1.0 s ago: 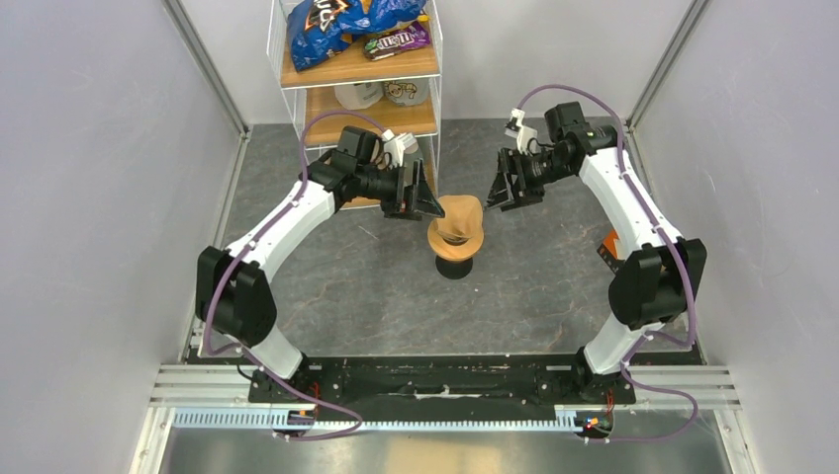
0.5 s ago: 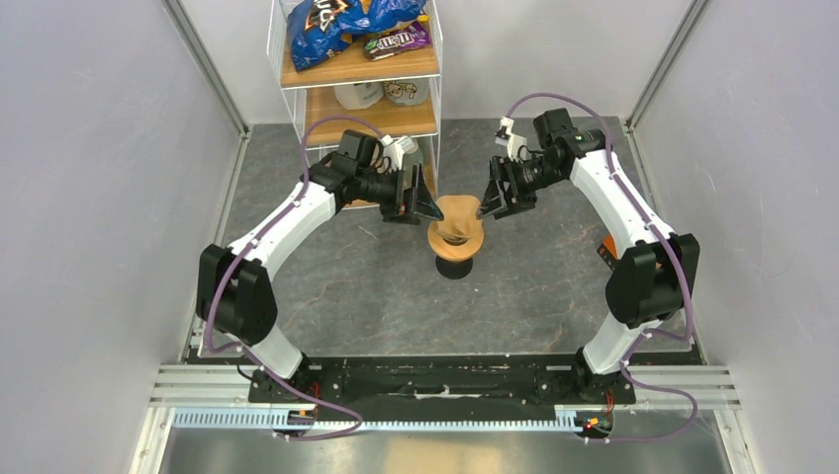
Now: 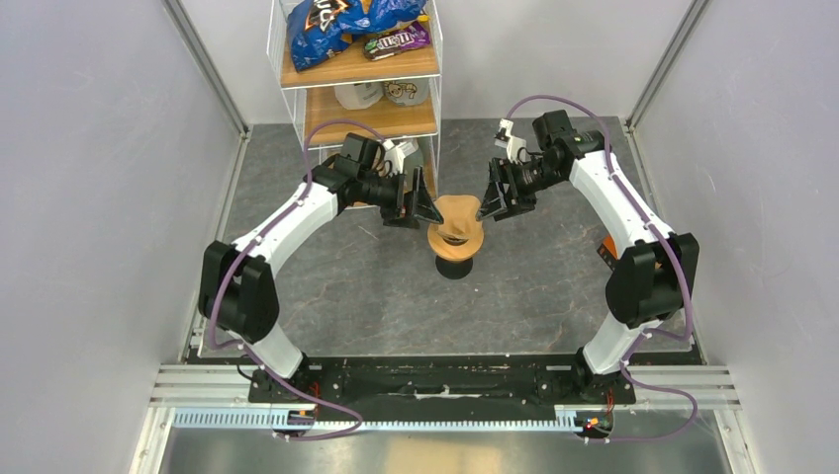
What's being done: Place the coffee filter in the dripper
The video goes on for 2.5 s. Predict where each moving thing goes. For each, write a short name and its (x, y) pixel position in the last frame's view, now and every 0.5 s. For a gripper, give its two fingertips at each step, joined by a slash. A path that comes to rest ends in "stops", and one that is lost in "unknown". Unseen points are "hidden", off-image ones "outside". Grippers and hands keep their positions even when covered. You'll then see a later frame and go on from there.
robot's left gripper: (421, 226)/(442, 221) (421, 228)/(442, 222) (423, 222)/(443, 217) (406, 178)/(427, 179) (338, 184)/(370, 199) (320, 239)/(354, 250)
robot's right gripper: (477, 217)/(494, 218) (477, 220)/(493, 220) (476, 216)/(493, 216) (481, 191)/(501, 184) (513, 220)/(539, 207) (523, 244)/(555, 235)

